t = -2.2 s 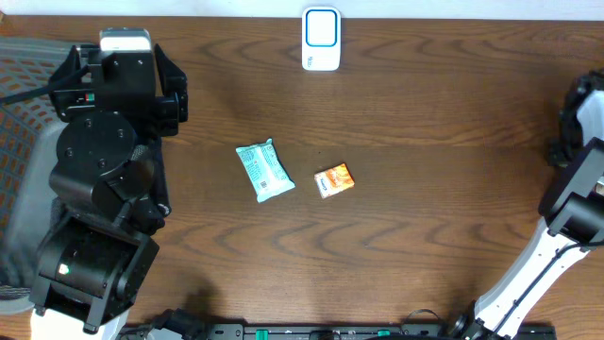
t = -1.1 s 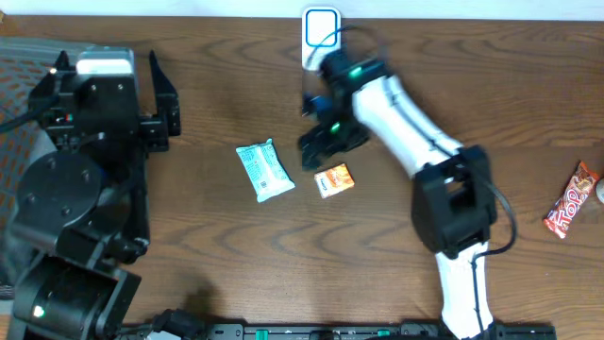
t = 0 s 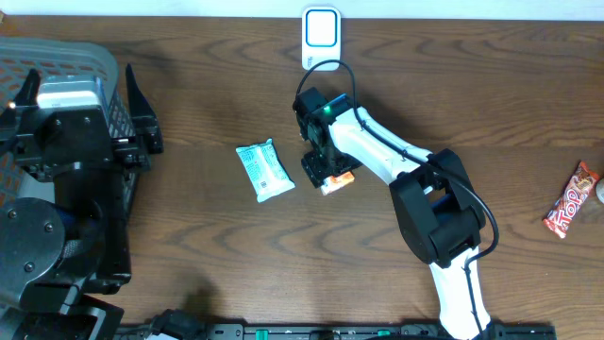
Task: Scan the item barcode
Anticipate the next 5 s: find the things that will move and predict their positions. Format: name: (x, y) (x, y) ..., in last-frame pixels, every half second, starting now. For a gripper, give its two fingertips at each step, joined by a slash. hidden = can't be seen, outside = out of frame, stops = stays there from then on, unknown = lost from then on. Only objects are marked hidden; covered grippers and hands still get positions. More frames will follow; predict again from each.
small orange packet: (334, 178) (318, 140) hidden hidden hidden hidden hidden (548, 146) (556, 159) hidden (562, 168)
robot's left gripper: (39, 72)/(127, 69) (41, 74)/(129, 71) (44, 76)/(130, 73) (56, 77)/(139, 74) (101, 56)/(173, 59) (113, 51)/(182, 58) (91, 56)/(166, 60) (110, 49)/(184, 58) (127, 45)/(199, 59) (123, 42)/(196, 56) (80, 61)/(166, 74)
robot's right gripper: (318, 182)/(344, 169) (295, 106)/(320, 95) (297, 6)/outside outside (308, 19)/(329, 14) (309, 21)/(329, 16) (348, 27)/(369, 21) (501, 107)/(530, 107) (557, 156)/outside (492, 4)/(535, 18) (281, 124)/(307, 102)

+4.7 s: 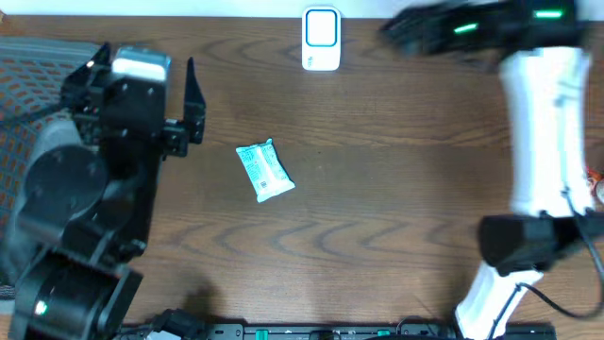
teal wipes packet: (265, 170) (265, 170) (265, 170) (263, 174) (278, 173) (291, 171) (300, 167) (308, 163) (310, 163) (309, 160) (303, 166)
robot's left gripper: (107, 48)/(185, 62) (79, 63)/(164, 76) (79, 63)/(165, 76) (79, 63)/(165, 76) (81, 65)/(166, 78) (82, 67)/(166, 81) (6, 128)/(108, 133) outside/(100, 141) stops
robot's right gripper: (366, 44)/(404, 35) (268, 152)/(291, 131) (254, 169)/(277, 146) (256, 173)/(271, 159) (261, 170)/(261, 170) (307, 124)/(307, 124) (311, 139)/(311, 139) (299, 160)/(299, 160) (288, 180)/(300, 162) (289, 179)/(309, 152) (300, 180)/(319, 160)

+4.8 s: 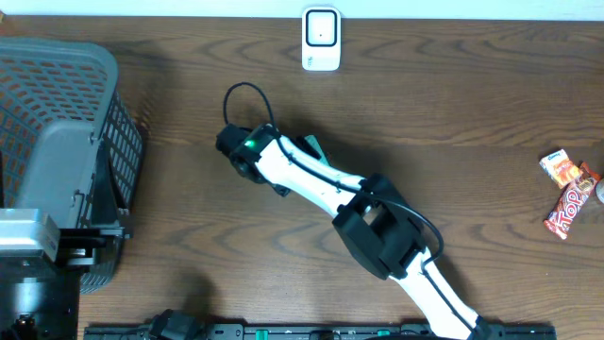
teal wipes packet: (308, 159) (296, 176) (285, 194) (282, 193) (285, 168) (296, 98) (302, 42) hidden (316, 33) (309, 70) (346, 95)
robot's left gripper: outside/(102, 142) outside/(102, 142) outside/(103, 142) outside/(103, 142) outside/(104, 143) (5, 139)/(107, 144) (12, 140)/(112, 146) (20, 132)/(119, 140) (89, 79)/(169, 94) (86, 76)/(168, 90) (79, 70)/(164, 83)
robot's right gripper: (296, 178)/(318, 155) (312, 173)/(312, 173) (292, 205)/(292, 205) (285, 189)/(285, 189) (293, 180)/(293, 180) (303, 92)/(303, 92) (309, 15)/(309, 15) (320, 19)/(320, 19) (316, 30)/(316, 30) (323, 70)/(323, 70) (349, 106)/(350, 106)

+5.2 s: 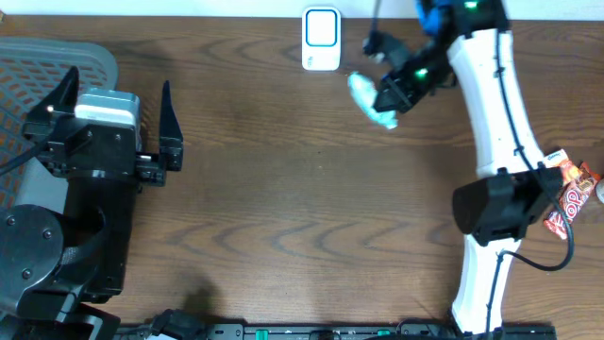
teal wipes packet: (373, 100) (535, 111) (530, 141) (529, 151) stops
robot's left gripper: (79, 70)/(164, 83) (78, 69)/(164, 82) (81, 71)/(165, 84) (29, 71)/(122, 70) outside/(45, 123) outside outside outside outside stops
robot's right gripper: (377, 106)/(378, 106) (531, 102)/(531, 102) (534, 146)/(545, 149) (509, 127)/(557, 139) outside outside (578, 161)/outside outside (481, 222)/(552, 219) (445, 168)/(498, 170) (429, 188)/(473, 195)

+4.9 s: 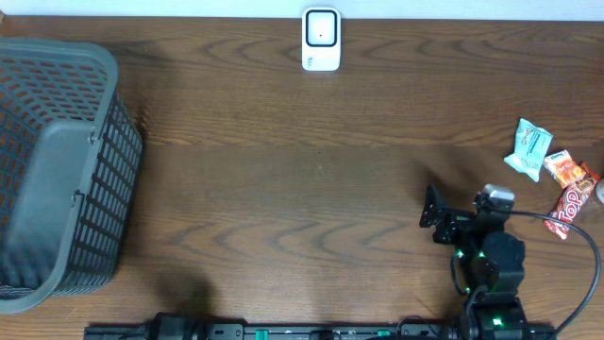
robot's left gripper: outside outside outside outside outside outside (71, 130)/(127, 110) (105, 130)/(153, 109) (118, 179)/(155, 157) (126, 204)/(160, 182) (121, 216)/(156, 191)
robot's right gripper: (431, 185)/(476, 191) (427, 195)/(468, 205) (427, 201)/(468, 213) (439, 189)/(481, 197) (443, 187)/(486, 195) stops

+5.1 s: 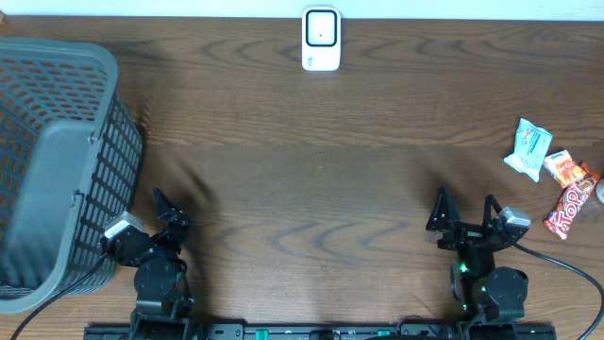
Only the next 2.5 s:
robot's left gripper: (120, 216)/(156, 191) (120, 216)/(156, 191) (120, 212)/(161, 191) (127, 205)/(171, 190) (132, 203)/(176, 190) (133, 202)/(177, 189)

